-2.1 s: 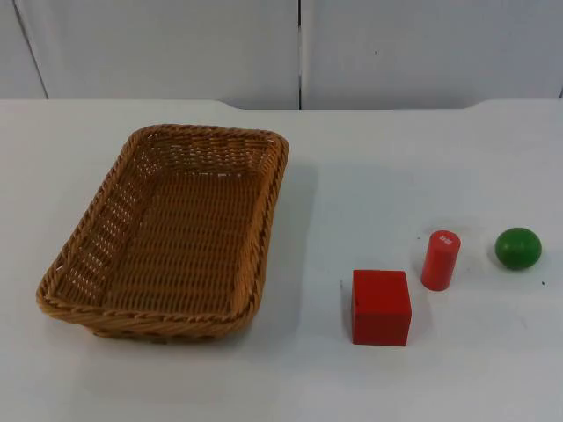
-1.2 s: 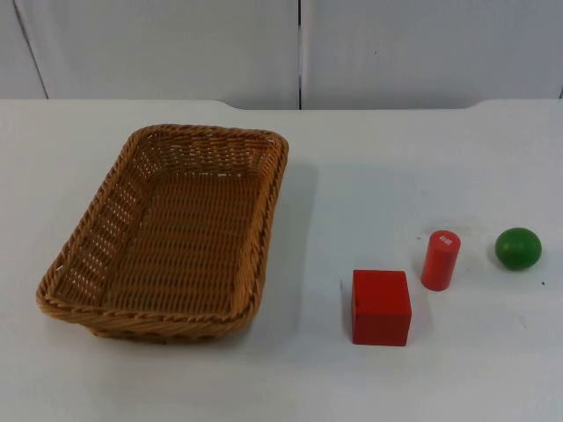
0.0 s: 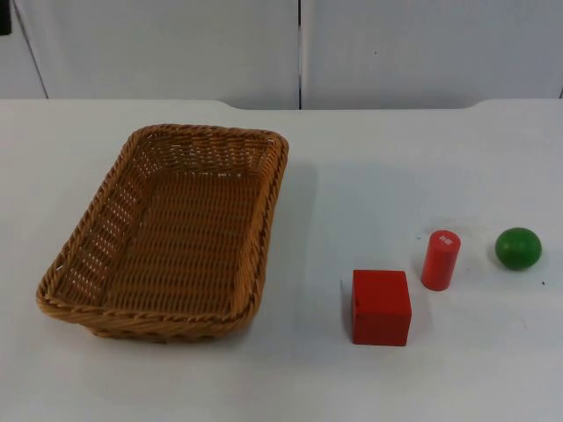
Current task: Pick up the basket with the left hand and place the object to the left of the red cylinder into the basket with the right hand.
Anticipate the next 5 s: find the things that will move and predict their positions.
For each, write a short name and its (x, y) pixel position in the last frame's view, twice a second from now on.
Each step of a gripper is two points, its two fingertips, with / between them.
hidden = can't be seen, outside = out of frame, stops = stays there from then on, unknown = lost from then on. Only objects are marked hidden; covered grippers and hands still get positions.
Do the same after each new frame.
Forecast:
brown wicker basket: (171, 234) (171, 234) (171, 234) (171, 234) (171, 234) (171, 234) (171, 234) (171, 234) (171, 234) (171, 234) (169, 201)
robot's left gripper: outside outside outside (33, 103)/(114, 86) (50, 144)/(124, 135) (56, 161)/(127, 155) (61, 186)/(126, 176) (79, 243)/(142, 234) (86, 247)/(138, 239) (110, 243)/(126, 239) (120, 226)/(128, 223)

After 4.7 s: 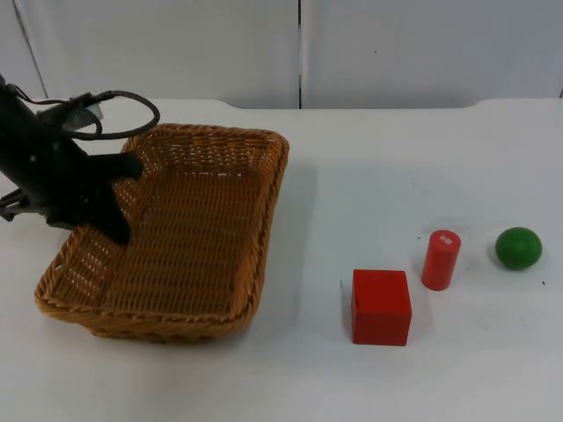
brown wicker basket: (171, 234) (168, 180) (151, 141) (125, 187) (110, 214) stops
robot's left gripper: (119, 240)/(126, 237) (120, 200)/(128, 196) (84, 147)/(93, 142) outside/(5, 190) outside stops

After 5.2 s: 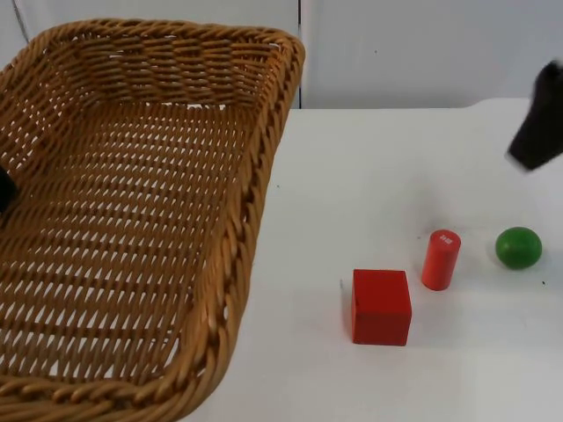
red cube: (381, 307) (381, 307) (381, 307) (381, 307) (381, 307) (381, 306) (390, 300) (409, 289) (429, 277) (472, 148) (519, 62)
robot's right gripper: (534, 152)/outside (436, 255)/(451, 191) (409, 280)/(415, 212) (390, 315)/(388, 248) (381, 345)/(377, 277) (373, 350)/(370, 282) (371, 329)/(370, 293) (374, 309)/(371, 271) (418, 313)/(413, 271) (455, 188)/(455, 140) (500, 95)/(507, 44)

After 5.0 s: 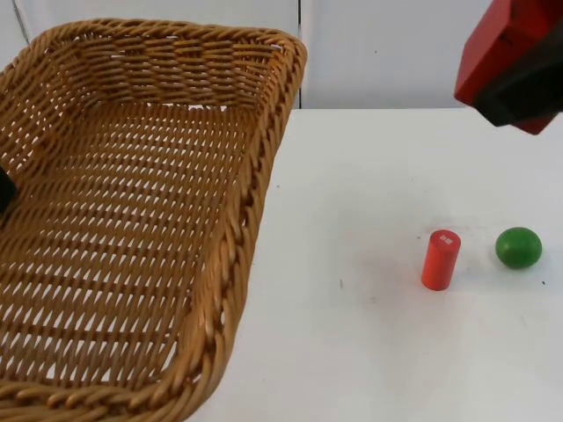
red cube: (519, 62) (507, 46) (333, 38) (158, 31) (153, 99) (153, 105) (138, 124) stops
robot's right gripper: (500, 95)/(507, 44) (486, 71)/(498, 23) (339, 10)/outside (122, 49)/(156, 17) (120, 118)/(152, 86) (123, 127)/(154, 95) (113, 132)/(160, 90) (103, 30)/outside (176, 47)/(229, 5) outside outside

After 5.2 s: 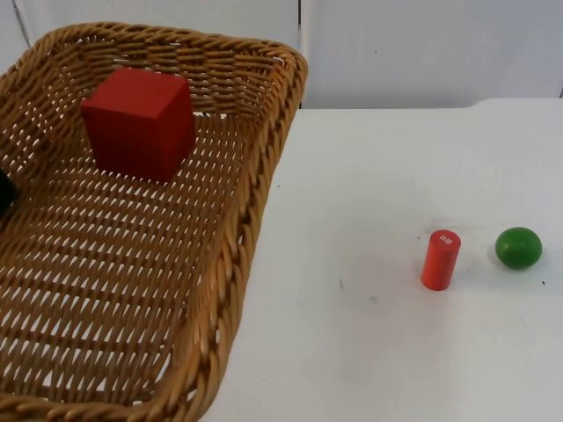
brown wicker basket: (108, 222) (123, 221) (139, 220) (154, 220) (165, 207) (165, 192) (166, 215) (167, 230) (167, 235) (164, 233) (163, 232)
red cube: (139, 124) (155, 131) (171, 137) (186, 144) (197, 149) (192, 142) (193, 166) (196, 181) stops
robot's left gripper: outside outside/(8, 199) (24, 171)/(35, 168) (88, 222)/(97, 219) (113, 208)/(121, 205) (115, 198)/(123, 195) (119, 224)/(126, 221) (121, 238)/(128, 236) (121, 239)/(128, 236) (118, 234)/(125, 232) (117, 233)/(125, 231)

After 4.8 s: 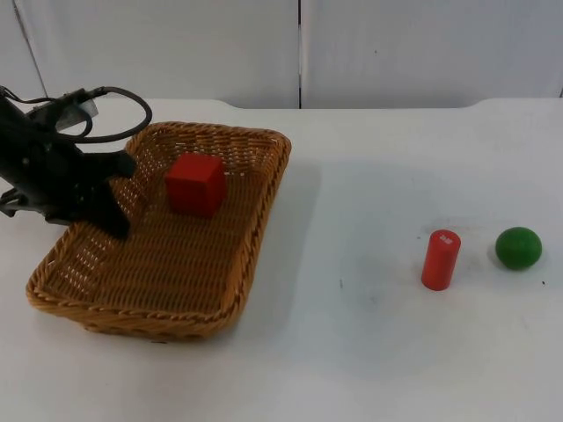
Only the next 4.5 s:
robot's left gripper: (117, 233)/(124, 231) (100, 233)/(139, 223) (76, 203)/(131, 192) (52, 179)/(114, 163) (29, 164)/(96, 144) outside/(73, 130) outside/(21, 60) outside outside outside

